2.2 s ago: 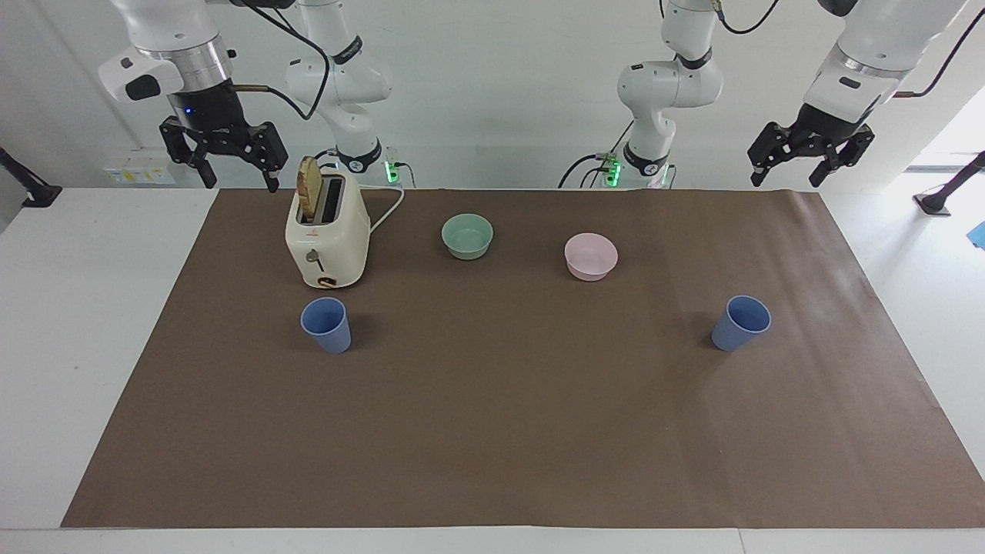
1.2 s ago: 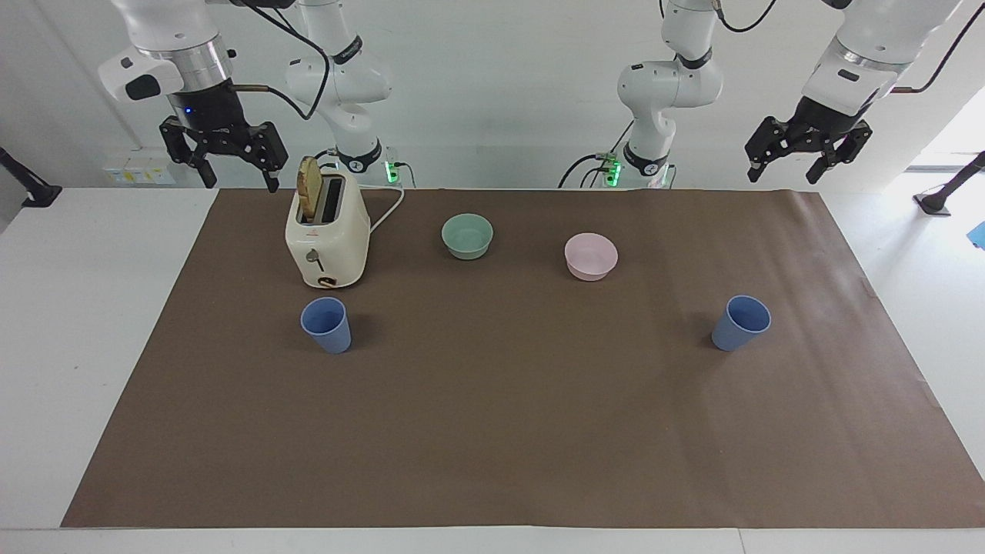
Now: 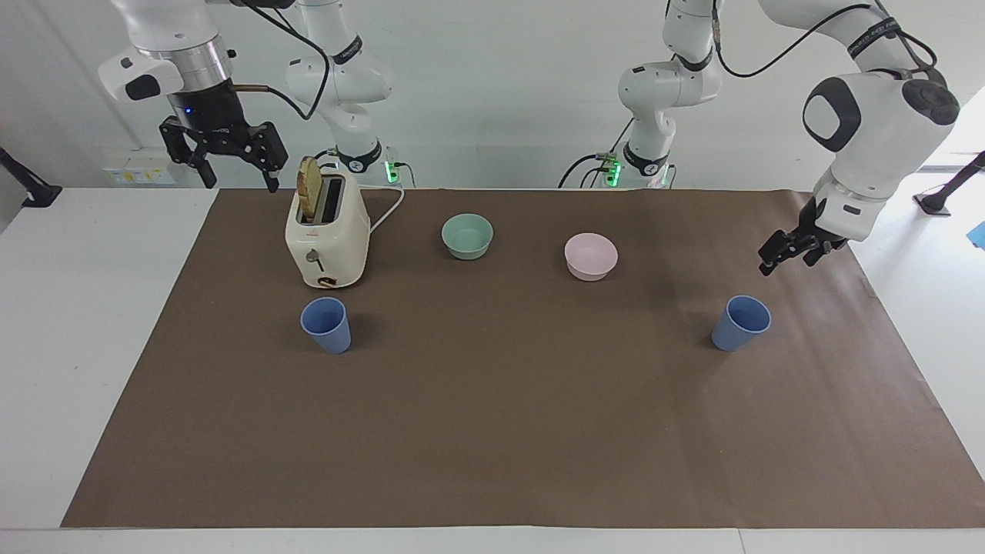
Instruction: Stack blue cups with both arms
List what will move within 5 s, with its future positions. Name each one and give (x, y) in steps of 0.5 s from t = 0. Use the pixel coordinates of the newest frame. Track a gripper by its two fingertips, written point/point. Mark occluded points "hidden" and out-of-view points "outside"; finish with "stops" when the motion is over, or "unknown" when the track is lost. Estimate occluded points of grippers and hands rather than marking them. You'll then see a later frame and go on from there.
blue cup: (740, 323) (740, 323) (740, 323) (740, 323) (735, 320) (713, 306) (629, 313) (544, 320) stops
robot's left gripper: (768, 271)/(810, 262) (752, 305)/(789, 294) (751, 319)/(788, 308) (753, 324)/(770, 318) (766, 317)/(768, 317) (704, 298)/(706, 298) (599, 305)/(601, 304) (558, 314)/(560, 314) (554, 315)/(556, 314) (543, 319)/(571, 309) (578, 314)/(617, 300)
robot's right gripper: (213, 184)/(271, 188) (213, 184)/(271, 188) (213, 184)/(271, 188) (213, 184)/(271, 188) (213, 184)/(271, 188) (213, 184)/(271, 188) (213, 184)/(271, 188) (213, 184)/(271, 188) (213, 184)/(271, 188) (215, 183)/(273, 187) (225, 202)/(281, 206)

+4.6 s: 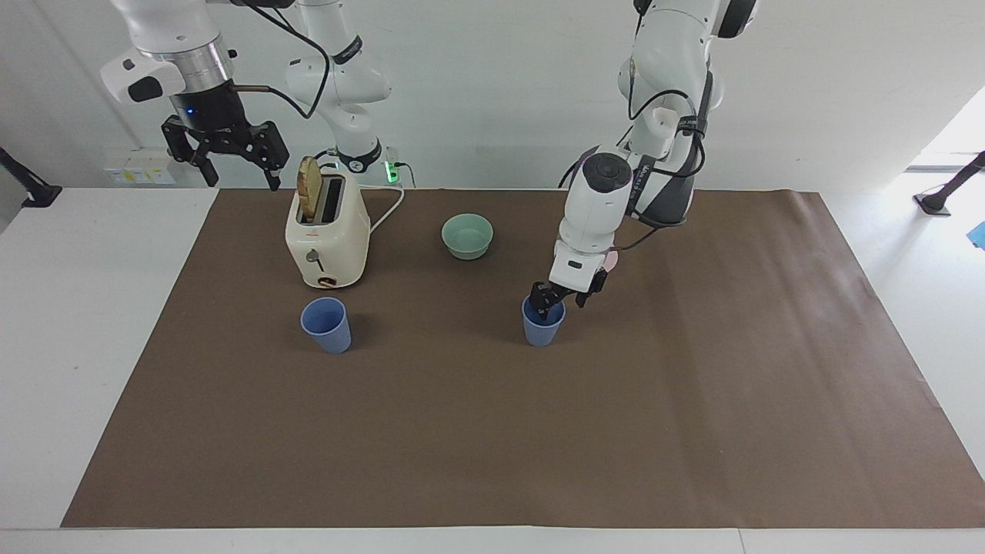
blue cup: (326, 325) (326, 325) (326, 325) (326, 325) (326, 325) (326, 325) (326, 325) (326, 325) (327, 324) (343, 315) (411, 284)
robot's left gripper: (543, 319)/(576, 308) (595, 307)/(635, 294) (668, 271)/(715, 265) (722, 251)/(772, 250) (748, 197)/(803, 198) (751, 175)/(807, 176) (746, 171)/(801, 173) stops
robot's right gripper: (215, 182)/(273, 187) (228, 212)/(283, 215) (244, 267)/(295, 271) (262, 305)/(310, 308) (265, 304)/(311, 307) (273, 303)/(318, 306) (274, 306)/(319, 305) (285, 320)/(316, 319) (307, 322)/(310, 322) (323, 312)/(325, 312) (383, 278)/(385, 278)

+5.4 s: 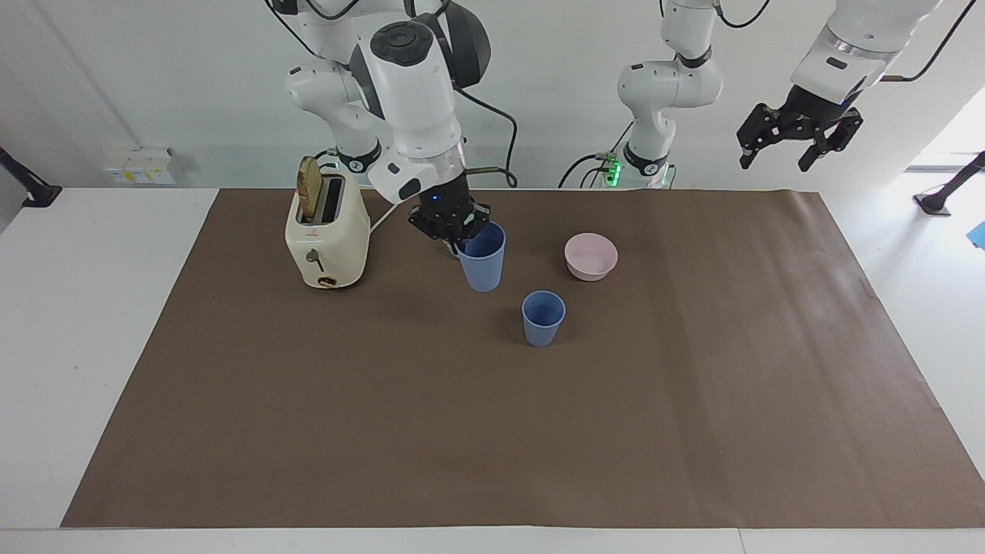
blue cup: (482, 257) (516, 251) (533, 264) (541, 278) (539, 285) (540, 290) (542, 298) (543, 309) stops
robot's right gripper: (457, 251)/(460, 251) (500, 250)/(502, 250) (518, 266)/(521, 266) (517, 276)/(520, 275) (516, 283)/(519, 283) (517, 292)/(520, 292) (522, 299)/(524, 299) (517, 300)/(526, 299) (507, 302)/(534, 298) (478, 296)/(527, 289) (403, 259)/(456, 254)

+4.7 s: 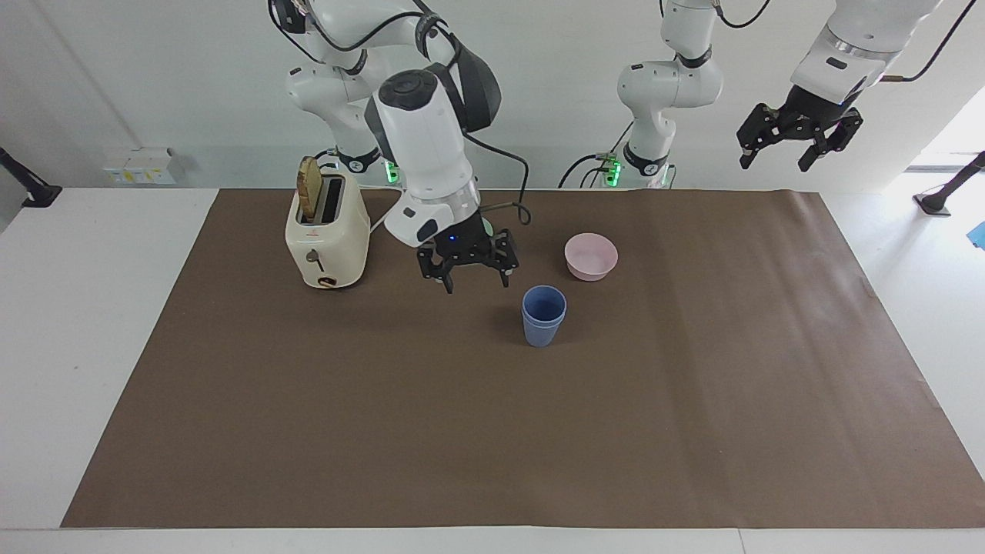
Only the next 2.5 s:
robot's right gripper: (456, 290)/(506, 285) (368, 245)/(422, 239) (257, 220)/(317, 215) (227, 188)/(287, 187) (222, 185)/(281, 185) (214, 184)/(274, 184)

